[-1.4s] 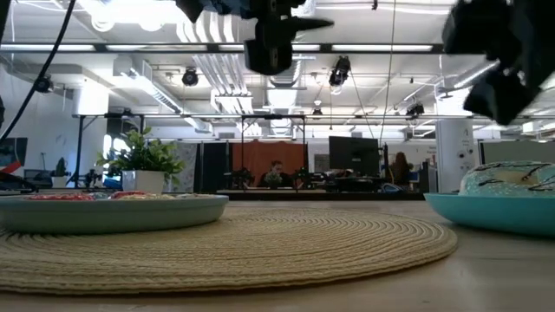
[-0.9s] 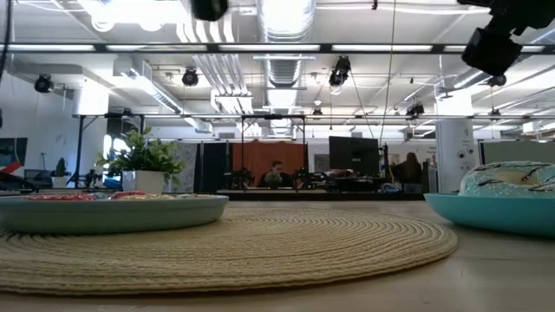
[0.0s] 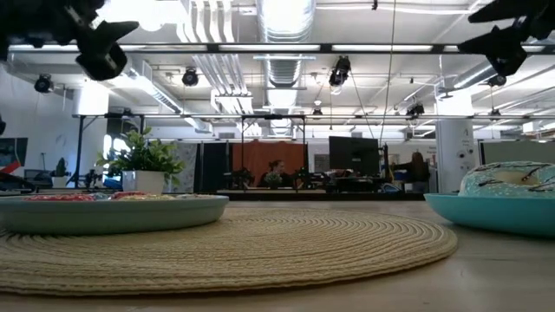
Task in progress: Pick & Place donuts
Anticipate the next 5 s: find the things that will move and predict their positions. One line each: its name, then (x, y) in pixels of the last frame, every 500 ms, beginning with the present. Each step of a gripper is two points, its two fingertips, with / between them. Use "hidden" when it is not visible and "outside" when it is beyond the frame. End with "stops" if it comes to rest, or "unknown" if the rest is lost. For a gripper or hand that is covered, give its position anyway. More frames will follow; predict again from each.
robot's left gripper: (136, 21)/outside (128, 54)/(113, 32) (137, 86)/(128, 68) (134, 85)/(123, 67) (140, 89)/(130, 78) stops
robot's right gripper: (469, 23)/(459, 47) (467, 46)/(457, 67) (467, 46)/(457, 67) (467, 46)/(457, 67) (467, 46)/(457, 67) (467, 46)/(457, 67) (467, 46)/(457, 67) (457, 24)/(446, 45) (458, 11)/(435, 31) (451, 50)/(431, 65) (455, 61)/(436, 73)

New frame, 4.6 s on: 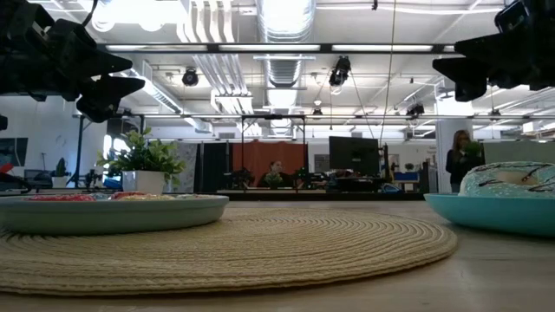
robot's right gripper: (452, 51)/(432, 66) (455, 64)/(436, 75) (458, 69)/(437, 77) stops

